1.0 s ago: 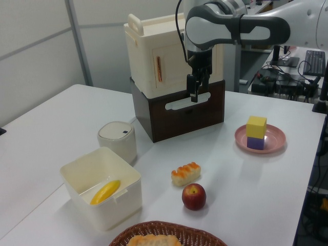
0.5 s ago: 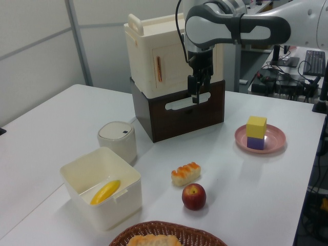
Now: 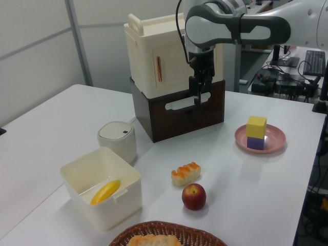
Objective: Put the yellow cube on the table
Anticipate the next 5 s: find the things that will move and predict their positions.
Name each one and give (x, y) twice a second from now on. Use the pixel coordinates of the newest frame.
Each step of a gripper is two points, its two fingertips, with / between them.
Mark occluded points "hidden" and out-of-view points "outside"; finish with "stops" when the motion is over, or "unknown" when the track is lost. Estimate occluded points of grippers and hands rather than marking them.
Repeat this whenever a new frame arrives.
yellow cube: (256, 127) (256, 127) (256, 127) (256, 127) (256, 127) (256, 127) (256, 127) (255, 125) (240, 123) (203, 135) (181, 149)
gripper: (208, 92)/(198, 104) (212, 93)/(202, 105) (213, 94)/(203, 106) (224, 89)/(214, 100) (251, 87)/(245, 98) (261, 105)/(256, 116) (260, 118)/(255, 128) (260, 119)/(258, 125) (248, 112)/(247, 118) (209, 126)/(205, 132) (193, 134)/(182, 145)

